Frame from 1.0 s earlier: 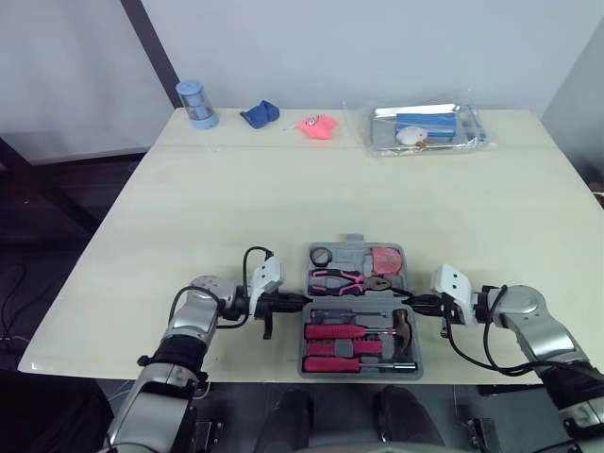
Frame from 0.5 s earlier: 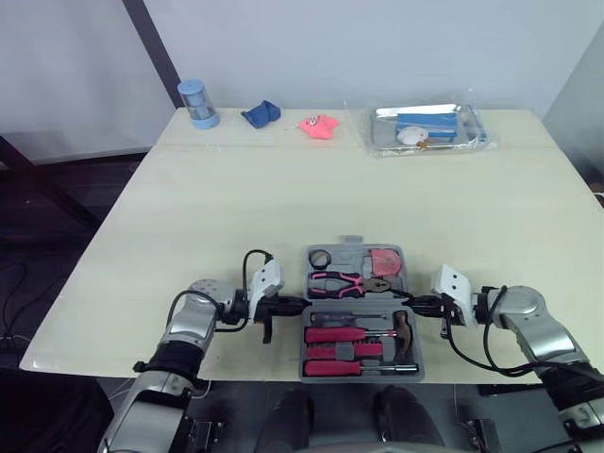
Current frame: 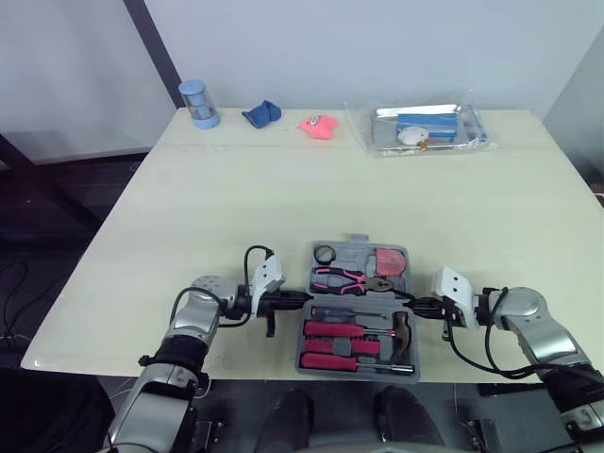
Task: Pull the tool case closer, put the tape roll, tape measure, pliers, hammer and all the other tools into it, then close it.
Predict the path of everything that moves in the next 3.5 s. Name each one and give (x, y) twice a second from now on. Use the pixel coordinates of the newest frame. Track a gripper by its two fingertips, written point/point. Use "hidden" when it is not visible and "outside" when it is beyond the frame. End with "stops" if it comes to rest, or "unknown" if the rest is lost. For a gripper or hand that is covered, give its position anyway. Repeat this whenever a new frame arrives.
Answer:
gray tool case: (360, 310) (360, 309) (360, 309) (359, 309) (357, 309) (355, 306) (355, 307) (359, 328)
black tape roll: (325, 254) (323, 255) (322, 255) (321, 255) (319, 255) (315, 250) (311, 257) hidden
left gripper: (313, 297)/(311, 298) (313, 297)/(310, 298) (303, 292)/(301, 293) (326, 321)/(323, 322) (333, 343)/(330, 345) (336, 347)/(333, 349) (322, 350)/(319, 352) (265, 329)/(263, 331)
right gripper: (403, 304)/(406, 305) (402, 301)/(404, 302) (424, 292)/(427, 289) (420, 278)/(432, 267) (391, 268)/(401, 265) (380, 258)/(391, 260) (388, 252)/(393, 246) (411, 296)/(407, 277)

